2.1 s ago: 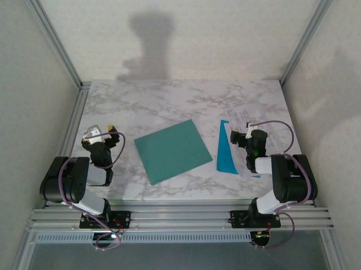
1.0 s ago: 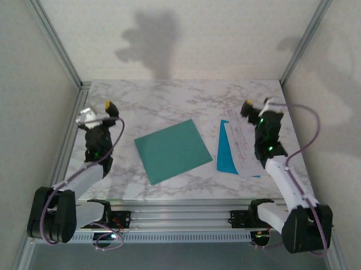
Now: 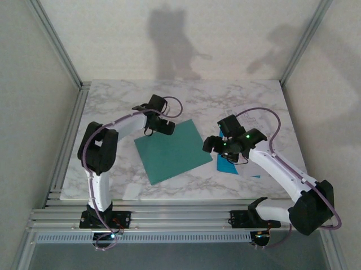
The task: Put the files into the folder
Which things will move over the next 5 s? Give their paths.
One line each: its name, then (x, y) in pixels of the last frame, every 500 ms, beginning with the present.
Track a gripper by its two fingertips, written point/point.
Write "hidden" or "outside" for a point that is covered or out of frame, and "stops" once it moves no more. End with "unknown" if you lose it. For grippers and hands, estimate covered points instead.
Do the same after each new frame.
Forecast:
green folder: (173, 151) (172, 151) (172, 151) (172, 151) (170, 148) (173, 146) (178, 145) stops
robot's left gripper: (154, 124)/(170, 129) (160, 129)/(171, 133) (161, 128)/(165, 129) (151, 129)/(160, 128) (143, 136)/(152, 134) (149, 151)/(157, 147) (148, 147)/(157, 141) (149, 147)/(158, 139) (153, 159)/(162, 149) (161, 173)/(167, 162) (164, 174)/(168, 164)
robot's right gripper: (207, 149)/(224, 156) (204, 152)/(221, 158) (201, 152)/(218, 158) (185, 162)/(199, 166) (185, 152)/(198, 158) (189, 127)/(200, 134) (192, 135)/(204, 141) (189, 139)/(202, 144) stops

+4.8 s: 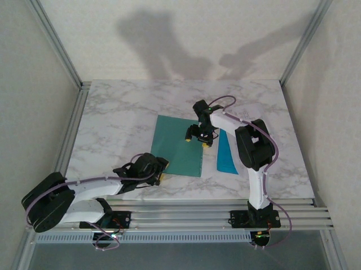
green folder: (178, 145) (178, 145) (178, 144) (177, 143) (177, 143) (176, 143) (178, 143) (180, 141) (180, 140) (179, 139) (174, 139)
robot's left gripper: (163, 174)/(167, 164) (165, 173)/(168, 165) (169, 169)/(170, 163) (171, 167)/(171, 164) (170, 162)/(170, 162) (170, 161)/(170, 161) (165, 166)/(168, 152) (180, 142)/(196, 137) (187, 148)/(198, 152) (188, 147)/(188, 147) (173, 140)/(173, 140)
robot's right gripper: (189, 141)/(203, 145) (189, 141)/(203, 145) (189, 141)/(203, 145) (189, 140)/(202, 145) (190, 138)/(202, 145) (189, 137)/(196, 143) (194, 137)/(194, 137) (193, 134)/(194, 134) (193, 129)/(193, 129) (192, 129)/(193, 130) (205, 114)/(213, 124)

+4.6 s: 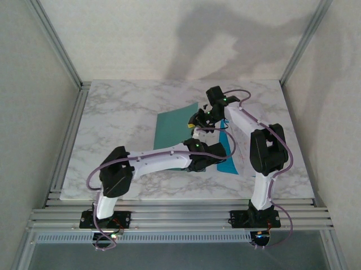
green folder: (179, 139) (173, 139) (166, 139) (161, 139) (161, 141) (161, 142) (161, 142) (162, 142) (161, 142) (161, 142) (167, 144)
white printed sheet with red marks: (253, 137) (253, 137) (253, 137) (253, 137) (253, 137) (253, 137) (252, 137) (250, 136) (241, 135) (235, 134) (235, 134)
white printed sheet: (252, 145) (252, 145) (252, 145) (252, 145) (252, 145) (252, 145) (252, 145) (249, 144) (242, 143) (237, 142) (237, 142)
robot's left gripper: (186, 147)/(186, 147) (167, 138)/(167, 138) (141, 136)/(145, 135) (100, 148)/(111, 137) (134, 122)/(139, 118) (196, 144)/(198, 143) (206, 156)/(207, 156) (209, 155)/(210, 155) (205, 148)/(209, 147) (184, 147)/(185, 146) (191, 149)/(192, 148)
robot's right gripper: (190, 127)/(195, 131) (206, 119)/(214, 129) (191, 145)/(196, 149) (191, 145)/(196, 149) (206, 125)/(212, 131) (250, 140)/(255, 148) (257, 149)/(262, 158) (251, 150)/(256, 158) (244, 149)/(249, 157) (239, 148)/(245, 155) (246, 141)/(254, 155)

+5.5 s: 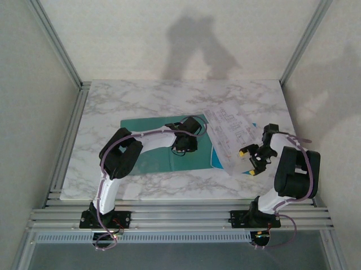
green folder: (167, 144) (168, 144) (170, 143) (171, 143) (171, 143) (173, 142) (175, 141) stops
white printed sheet with red marks: (235, 134) (232, 132) (223, 129) (215, 126) (213, 124) (215, 124) (217, 124) (218, 124) (218, 124) (218, 124) (214, 126)
white printed sheet: (237, 142) (233, 140) (224, 137) (217, 133) (215, 132) (217, 134) (219, 137) stops
blue sheet: (236, 146) (232, 144) (222, 140) (215, 136) (214, 134) (216, 136) (218, 139) stops
robot's left gripper: (191, 149)/(192, 149) (192, 148)/(194, 147) (190, 143)/(194, 143) (166, 138)/(172, 136) (167, 134)/(174, 131) (176, 129)/(183, 127) (187, 126)/(194, 123) (203, 130)/(210, 127) (203, 131)/(209, 129) (206, 130)/(206, 130) (202, 130)/(202, 130)
robot's right gripper: (242, 157)/(250, 171) (234, 158)/(245, 170) (224, 157)/(237, 166) (217, 152)/(231, 160) (212, 152)/(226, 159) (215, 157)/(229, 163) (225, 135)/(235, 143) (232, 125)/(237, 131) (231, 128)/(237, 134) (230, 127)/(238, 134) (230, 118)/(240, 128)

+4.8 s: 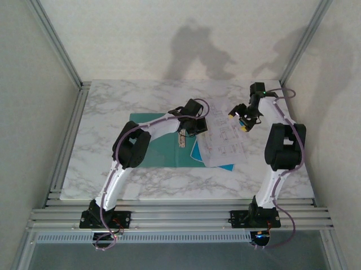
white printed sheet with red marks: (218, 125) (206, 127) (184, 135) (174, 138) (171, 140) (170, 139) (168, 139) (170, 139) (170, 139) (178, 127) (178, 119)
robot's left gripper: (205, 130)/(205, 130) (187, 132)/(187, 132) (165, 142)/(165, 142) (154, 145)/(154, 145) (152, 146)/(152, 146) (152, 146)/(152, 146) (153, 146)/(153, 146) (153, 147)/(153, 147) (152, 147)/(152, 147) (124, 144)/(131, 140) (122, 155)/(123, 153)
robot's right gripper: (231, 118)/(241, 128) (218, 126)/(229, 135) (201, 130)/(212, 137) (190, 132)/(200, 137) (186, 137)/(193, 141) (182, 138)/(189, 142) (175, 137)/(182, 142) (178, 144)/(184, 147) (181, 148)/(183, 149) (188, 139)/(188, 139) (187, 131)/(187, 131)

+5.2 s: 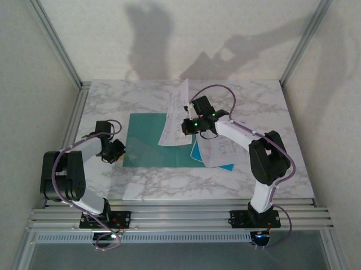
white printed sheet with red marks: (177, 116) (172, 118) (168, 123) (165, 128) (162, 132) (158, 134) (153, 136) (149, 138) (147, 138) stops
robot's right gripper: (183, 129)/(184, 129) (181, 132)/(181, 132) (177, 136)/(177, 136) (175, 142)/(175, 142) (171, 143)/(171, 143) (166, 145)/(166, 145) (162, 147)/(162, 147) (160, 149)/(160, 149) (157, 151)/(157, 151) stops

